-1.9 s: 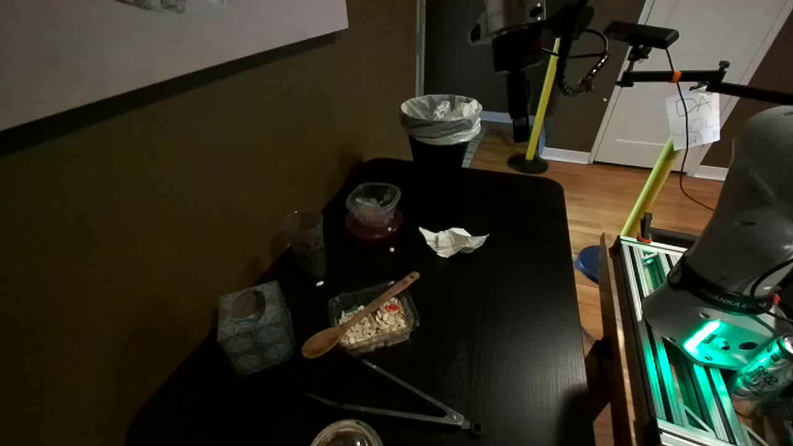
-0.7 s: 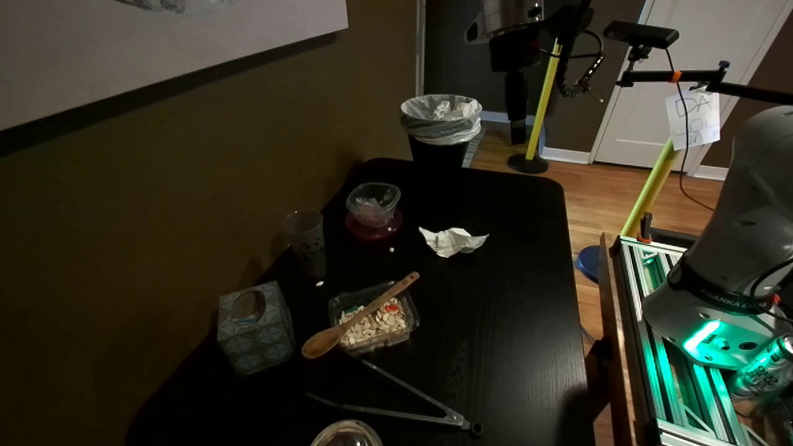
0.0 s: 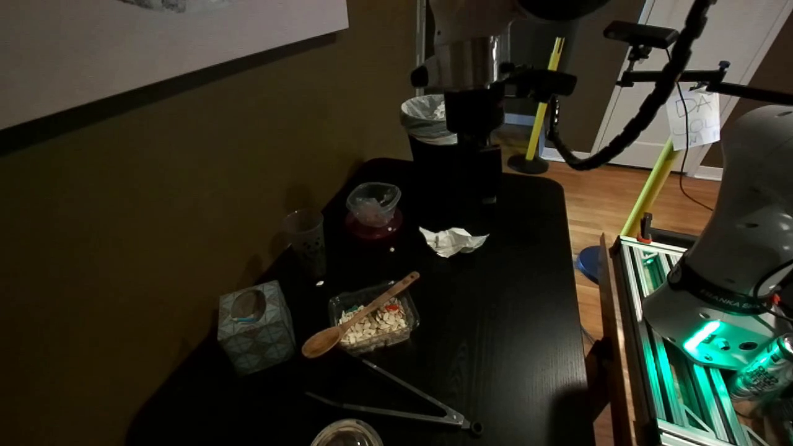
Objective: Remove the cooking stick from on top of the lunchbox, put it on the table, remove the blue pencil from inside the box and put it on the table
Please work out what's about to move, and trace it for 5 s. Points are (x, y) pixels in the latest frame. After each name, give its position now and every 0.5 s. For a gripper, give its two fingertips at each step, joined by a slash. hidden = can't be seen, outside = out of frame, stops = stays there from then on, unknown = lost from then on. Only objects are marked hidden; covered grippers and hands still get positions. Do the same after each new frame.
wooden cooking spoon: (358, 316) (358, 316) (358, 316) (358, 316) (358, 316) (357, 316) (356, 317) (353, 315) (346, 306) (331, 288) (333, 273)
gripper: (473, 192)/(487, 216) (460, 196)/(473, 220) (402, 222)/(416, 251) (384, 264)/(404, 288) (378, 278)/(398, 303) (368, 302)/(385, 323) (358, 298)/(375, 319) (362, 314)/(368, 321) (356, 305)/(358, 307) (335, 281)/(338, 283) (338, 276)/(341, 278)

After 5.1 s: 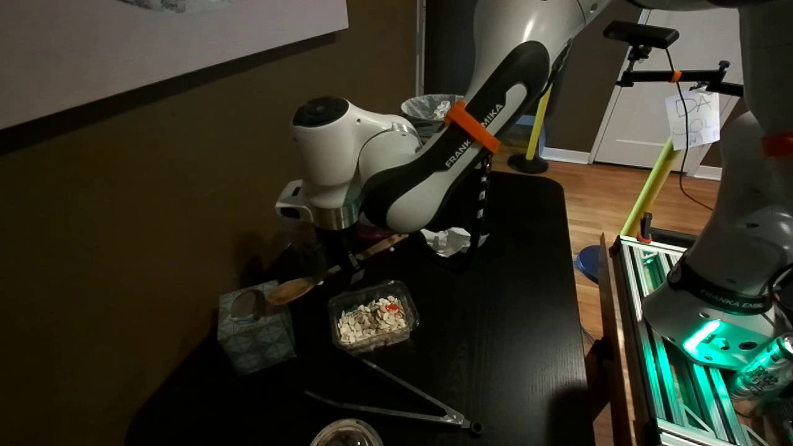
wooden cooking spoon: (336, 269) (347, 260) (371, 252) (404, 261) (411, 274) (410, 286) stops
gripper: (343, 272)/(345, 274) (354, 265)/(355, 267) (374, 255)/(375, 257) (412, 267)/(412, 269) (414, 270)/(413, 275) (387, 250)/(383, 269) (337, 229)/(340, 260) (273, 236)/(281, 275) (257, 256)/(264, 294) (245, 269)/(251, 308) (233, 285)/(235, 319)

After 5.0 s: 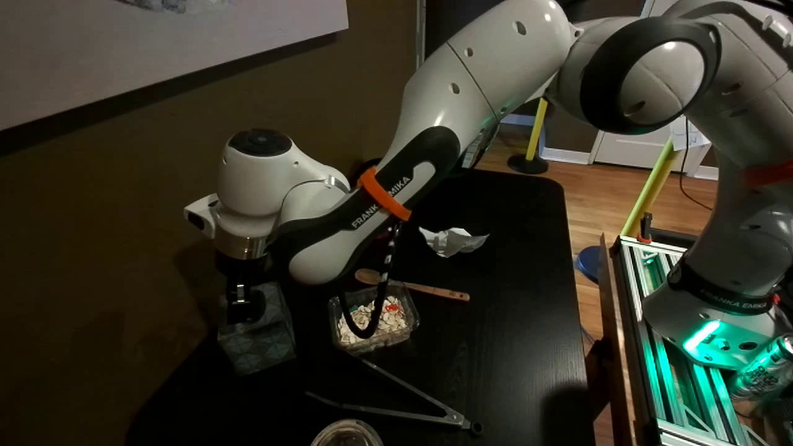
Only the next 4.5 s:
blue pencil: (255, 322) (255, 322) (252, 321) (240, 305) (218, 273) (259, 267) (357, 262) (404, 244) (421, 258) (423, 261)
gripper: (233, 285)/(235, 319) (229, 306)/(229, 324) (224, 311)/(224, 313) (209, 289)/(208, 292) (185, 240)/(184, 242) (231, 235)/(231, 237) (332, 238)/(333, 240) (377, 228)/(377, 229) (396, 251)/(396, 252) (386, 247)/(386, 249)

